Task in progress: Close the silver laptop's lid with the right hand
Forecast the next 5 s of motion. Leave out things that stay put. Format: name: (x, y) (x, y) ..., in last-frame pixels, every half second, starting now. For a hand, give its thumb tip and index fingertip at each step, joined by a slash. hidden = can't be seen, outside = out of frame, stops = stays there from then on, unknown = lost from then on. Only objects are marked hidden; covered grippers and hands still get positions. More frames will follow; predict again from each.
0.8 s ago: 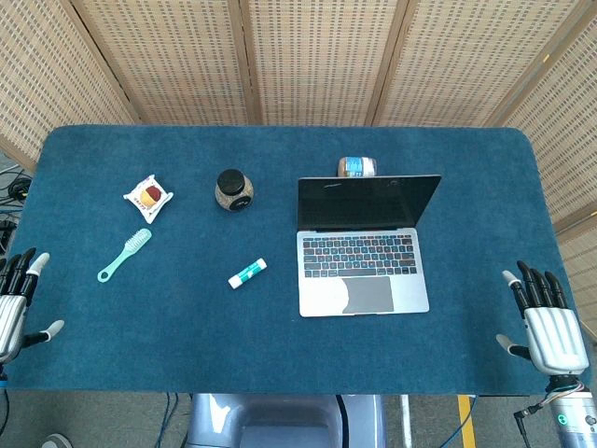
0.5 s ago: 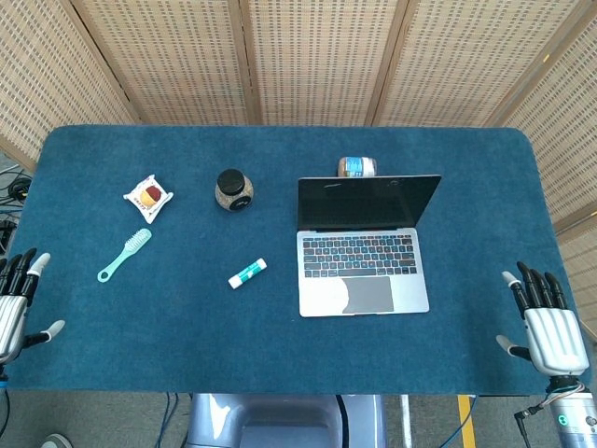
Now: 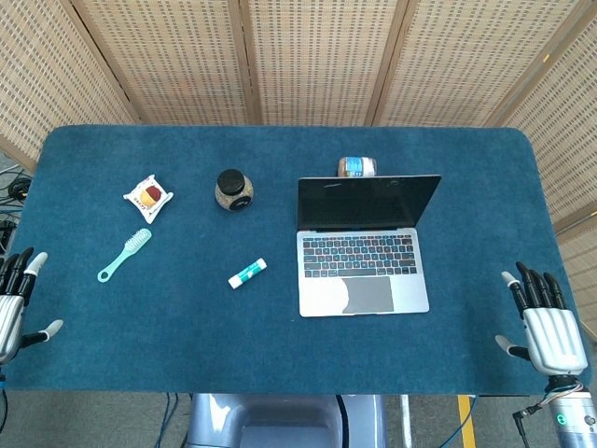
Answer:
left robot hand: (62, 321)/(46, 254) (63, 323)/(49, 255) (62, 323)/(48, 255) (62, 323)/(48, 256) (64, 322)/(51, 256) (71, 324)/(62, 257) (78, 326)/(73, 259) (79, 325)/(75, 259) (83, 327)/(80, 261) (85, 328)/(83, 262) (87, 328)/(86, 263)
right robot hand: (496, 337)/(503, 273) (498, 335)/(507, 270) (475, 314)/(479, 246) (448, 289)/(445, 219) (404, 241)/(393, 183) (380, 210)/(365, 169) (377, 191)/(364, 158) (368, 191)/(357, 161) (364, 190)/(354, 160) (362, 198)/(354, 168) (364, 205)/(357, 176)

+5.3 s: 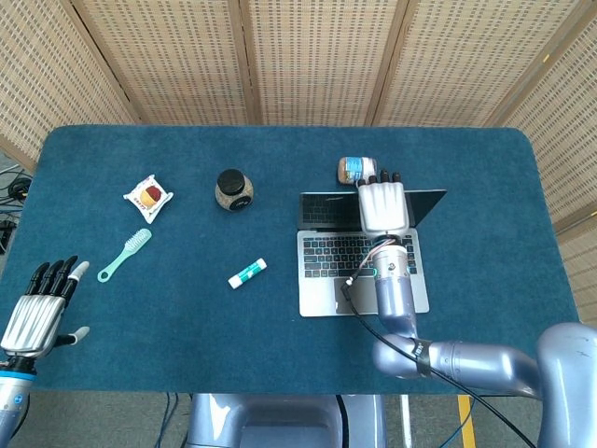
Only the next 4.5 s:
silver laptop: (365, 252) (365, 260) (365, 271) stops
left robot hand: (88, 329)/(88, 263) (91, 329)/(91, 263) (95, 330)/(96, 265) (97, 330)/(98, 266) (98, 330)/(99, 266) (98, 331)/(100, 267) (100, 332)/(102, 268) (98, 331)/(100, 267) (99, 329)/(96, 264) (95, 328)/(91, 263)
right robot hand: (366, 209)/(359, 181) (368, 224)/(362, 196) (373, 242)/(367, 214) (384, 265)/(378, 237) (392, 287)/(386, 259) (403, 304)/(399, 279) (400, 315)/(396, 293) (404, 308)/(400, 285) (413, 307)/(406, 245) (456, 321)/(457, 259)

